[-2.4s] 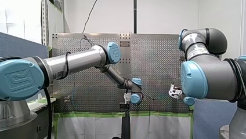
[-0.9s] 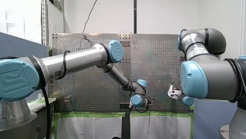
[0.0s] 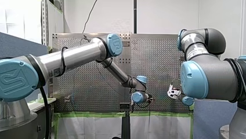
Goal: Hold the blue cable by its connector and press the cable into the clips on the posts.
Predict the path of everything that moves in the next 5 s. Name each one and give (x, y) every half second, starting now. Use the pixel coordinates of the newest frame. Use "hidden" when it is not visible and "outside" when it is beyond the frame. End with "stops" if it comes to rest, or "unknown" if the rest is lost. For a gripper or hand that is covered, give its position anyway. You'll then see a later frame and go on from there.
robot's left gripper: (150, 98) (153, 100) (152, 103) (152, 103) (151, 102) (151, 103) (151, 102) (151, 102) (152, 98) (148, 90) (144, 87)

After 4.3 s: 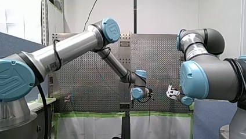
blue cable: (123, 96) (123, 97) (123, 97) (123, 97) (123, 97) (123, 96) (125, 93) (127, 90) (128, 88) stops
robot's left gripper: (151, 92) (146, 88) (143, 85) (140, 81) (135, 77) (126, 73) (121, 69) (116, 67) (111, 67) stops
robot's right gripper: (173, 92) (172, 92) (172, 92) (171, 92) (171, 90) (172, 87) (172, 80) (173, 75) (172, 68) stops

